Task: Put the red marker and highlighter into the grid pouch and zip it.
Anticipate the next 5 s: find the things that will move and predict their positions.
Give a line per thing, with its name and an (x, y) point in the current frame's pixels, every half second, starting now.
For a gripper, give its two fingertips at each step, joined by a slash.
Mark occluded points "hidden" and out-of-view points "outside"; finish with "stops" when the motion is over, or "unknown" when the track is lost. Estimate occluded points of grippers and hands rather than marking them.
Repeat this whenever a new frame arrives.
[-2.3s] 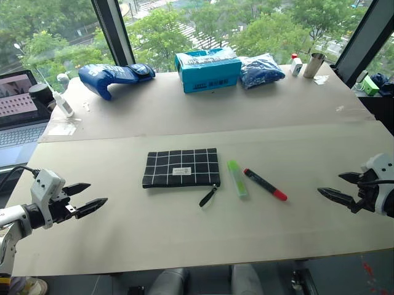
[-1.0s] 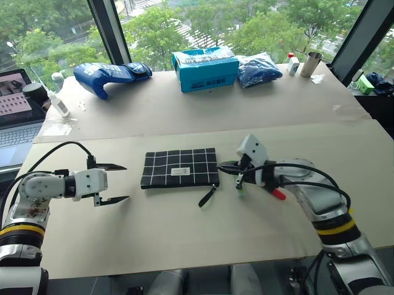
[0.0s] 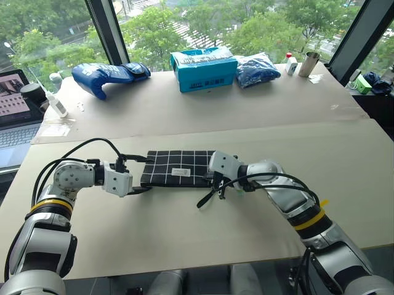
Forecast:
black grid pouch: (180, 168) (181, 169) (183, 169) (183, 170) (178, 165) (171, 147) (168, 140) (169, 140) (170, 139) stops
green highlighter: (237, 179) (237, 179) (237, 179) (237, 179) (231, 177) (231, 177) (231, 177) (231, 177) (231, 177) hidden (228, 176)
left gripper: (154, 161)/(152, 188) (153, 161)/(151, 187) (155, 167)/(154, 182) (157, 174)/(157, 180) (151, 175)/(151, 178) (145, 160)/(147, 163) (146, 155)/(148, 159) (148, 155)/(150, 158) (149, 154)/(152, 157) stops
right gripper: (205, 175)/(203, 178) (206, 176)/(204, 179) (207, 176)/(204, 179) (207, 177)/(204, 180) (206, 144)/(201, 151) (236, 112)/(222, 125) (217, 140)/(203, 151) (212, 139)/(203, 147) (207, 138)/(203, 143) (189, 150)/(186, 154) (174, 150)/(171, 153)

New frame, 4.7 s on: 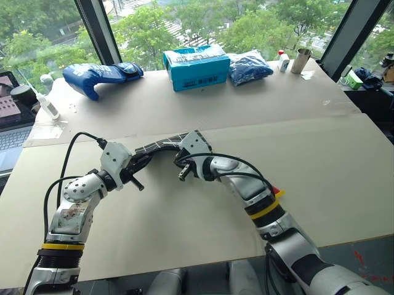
black grid pouch: (175, 144) (171, 139) (176, 143) (175, 142) (181, 151) (180, 154) (179, 154) (182, 153) stops
red and black marker: (259, 181) hidden (259, 181) (259, 181) (259, 180) (263, 178) (264, 173) (224, 156) (220, 149) hidden hidden
left gripper: (150, 153)/(153, 156) (151, 153)/(153, 156) (151, 152)/(154, 155) (151, 154)/(153, 157) (151, 163)/(153, 166) (152, 167)/(154, 170) (153, 167)/(155, 171) (156, 168)/(158, 172) (160, 167)/(162, 171) (163, 172)/(164, 176) (166, 170)/(168, 174)
right gripper: (177, 158)/(174, 162) (172, 144)/(169, 147) (156, 160)/(152, 164) (213, 136)/(204, 147) (263, 159)/(252, 170) (267, 173)/(257, 183) (266, 172)/(261, 176) (229, 154)/(226, 160) (224, 148)/(225, 153) (194, 155)/(194, 160) (194, 146)/(191, 159)

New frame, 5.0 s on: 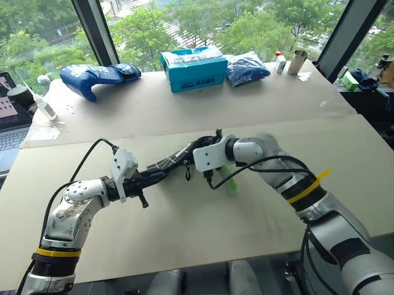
green highlighter: (227, 177) (227, 177) (226, 177) (220, 178) (221, 173) (222, 149) (226, 151) (225, 151) (219, 155) (221, 157) (219, 155)
left gripper: (166, 170)/(168, 174) (162, 169)/(163, 172) (159, 168)/(160, 171) (160, 170)/(162, 173) (161, 170)/(163, 173) (161, 170)/(163, 173) (162, 172)/(164, 175) (161, 173)/(163, 176) (161, 173)/(163, 176) (163, 171)/(165, 174) (165, 177)/(166, 180)
right gripper: (194, 146)/(191, 159) (221, 154)/(214, 164) (230, 164)/(224, 173) (219, 175)/(216, 184) (222, 170)/(218, 177) (229, 145)/(224, 156) (231, 146)/(227, 157) (227, 148)/(225, 157) (222, 151)/(220, 161) (226, 152)/(223, 163) (221, 152)/(219, 161)

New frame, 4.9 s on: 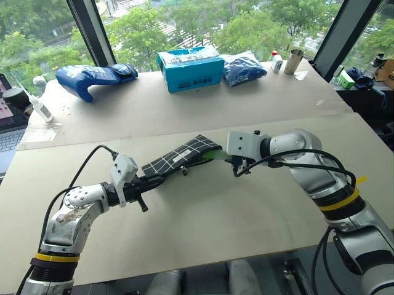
black grid pouch: (182, 156) (178, 157) (181, 156) (183, 157) (182, 152) (183, 150) (187, 152) (192, 154) (198, 155) (199, 154) (203, 162)
left gripper: (164, 176)/(166, 179) (166, 178)/(168, 181) (168, 176)/(170, 179) (169, 173)/(170, 176) (167, 168)/(169, 172) (166, 164)/(168, 168) (168, 164)/(169, 168) (169, 165)/(170, 168) (174, 166)/(175, 169) (176, 167)/(178, 170) (171, 163)/(178, 176)
right gripper: (226, 152)/(224, 160) (201, 153)/(199, 162) (191, 157)/(189, 165) (198, 155)/(191, 172) (209, 165)/(198, 179) (203, 167)/(191, 180) (216, 165)/(209, 174) (230, 163)/(226, 169) (248, 160)/(246, 165) (280, 160)/(270, 171) (282, 162)/(273, 173)

